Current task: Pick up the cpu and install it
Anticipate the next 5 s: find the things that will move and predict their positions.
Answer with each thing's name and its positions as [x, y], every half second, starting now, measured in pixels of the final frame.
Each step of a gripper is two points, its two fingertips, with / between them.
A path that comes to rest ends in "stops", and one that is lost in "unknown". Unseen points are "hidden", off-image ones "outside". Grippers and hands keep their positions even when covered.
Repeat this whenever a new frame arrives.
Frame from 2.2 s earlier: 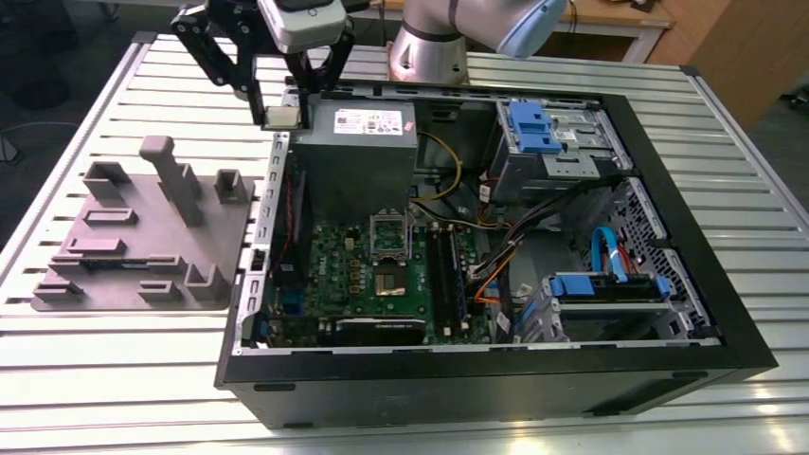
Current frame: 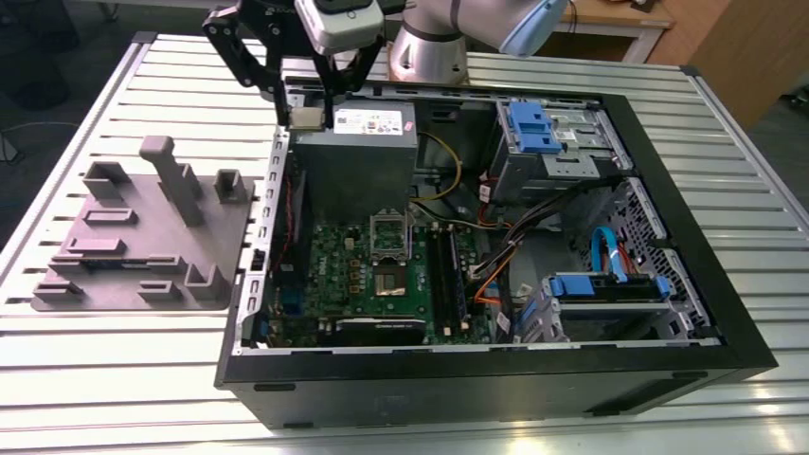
silver square CPU: [307, 119] [313, 119] [319, 119] [324, 119] [330, 119] [335, 120] [339, 122] [343, 124] [347, 126] [353, 127] [361, 127]
gripper: [330, 128]/[290, 127] [340, 128]/[300, 127] [345, 128]/[306, 127] [352, 128]/[313, 127] [355, 128]/[316, 127] [356, 131]/[317, 130] [357, 135]/[317, 134] [361, 135]/[321, 134] [367, 135]/[328, 134] [374, 135]/[335, 134] [383, 135]/[344, 134]

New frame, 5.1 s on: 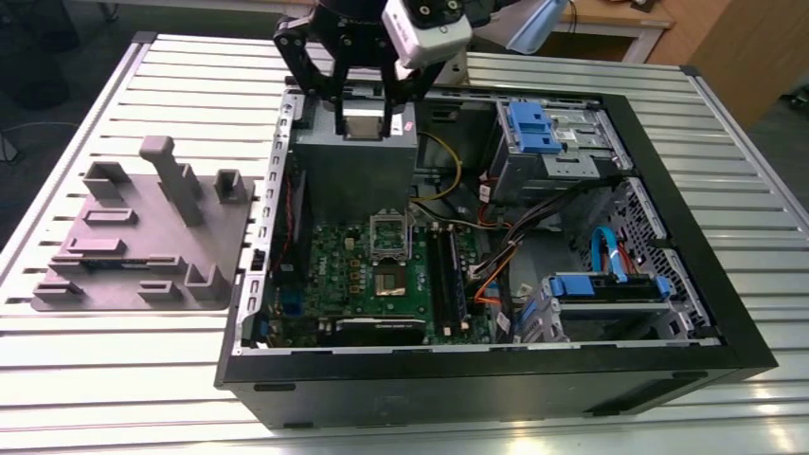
silver square CPU: [363, 128] [375, 128] [386, 128] [396, 129] [400, 129] stops
gripper: [384, 135]/[345, 134] [395, 135]/[356, 134] [406, 135]/[367, 134] [416, 135]/[377, 135] [424, 135]/[386, 135] stops

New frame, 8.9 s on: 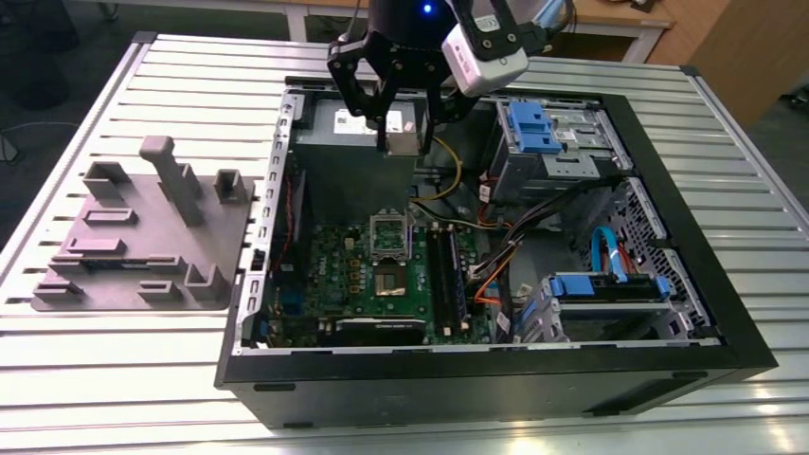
silver square CPU: [403, 144] [403, 144] [403, 145] [403, 145] [403, 148] [403, 152] [402, 155] [402, 158] stops
gripper: [424, 150]/[386, 150] [424, 151]/[386, 150] [424, 151]/[386, 150] [424, 152]/[386, 151] [424, 154]/[386, 153] [424, 157]/[386, 156] [423, 160]/[386, 160] [424, 166]/[386, 166] stops

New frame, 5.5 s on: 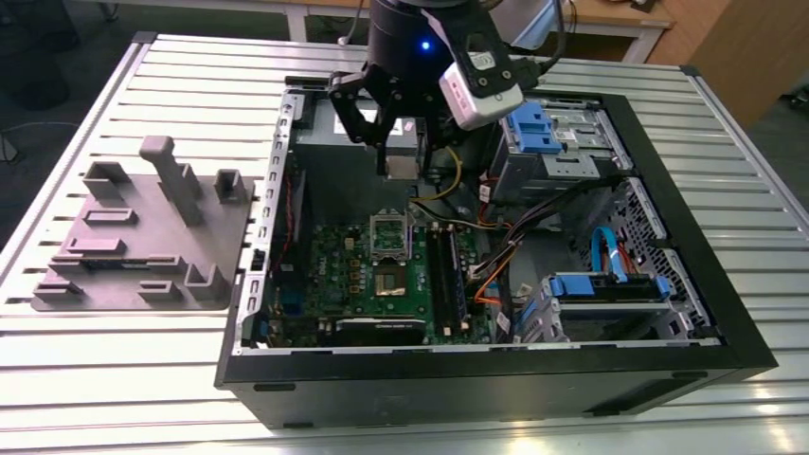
silver square CPU: [402, 167] [402, 172] [402, 176] [402, 181] [402, 185] [402, 185] [402, 185] [402, 187] [402, 191] [401, 196] [401, 202]
gripper: [424, 174]/[387, 174] [424, 180]/[387, 180] [424, 185]/[388, 185] [424, 190]/[388, 190] [424, 191]/[388, 190] [424, 191]/[388, 191] [424, 191]/[388, 191] [424, 193]/[388, 193] [423, 197]/[388, 197] [424, 203]/[388, 203] [423, 208]/[388, 208]

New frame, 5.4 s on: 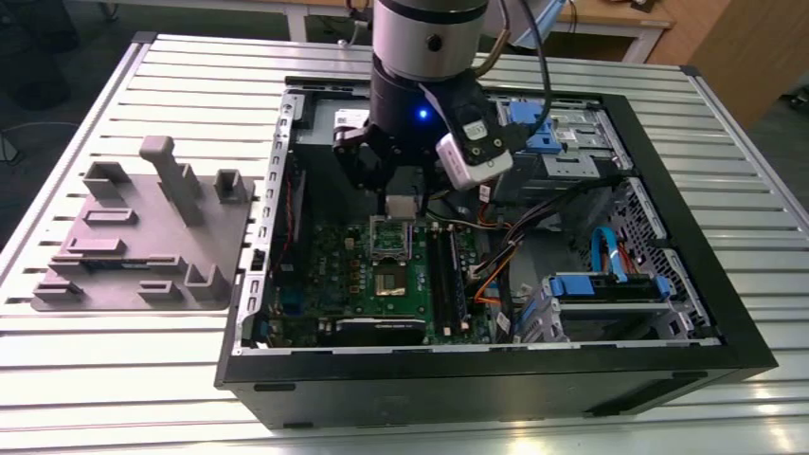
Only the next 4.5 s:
silver square CPU: [401, 207] [401, 214] [400, 219] [399, 222] [399, 224] [399, 224] [399, 224] [399, 225] [398, 231] [397, 238]
gripper: [423, 214]/[388, 214] [422, 221]/[388, 222] [422, 226]/[388, 226] [421, 229]/[387, 230] [421, 229]/[387, 230] [421, 229]/[387, 230] [421, 230]/[387, 230] [421, 231]/[387, 232] [420, 239]/[387, 240] [419, 245]/[387, 245]

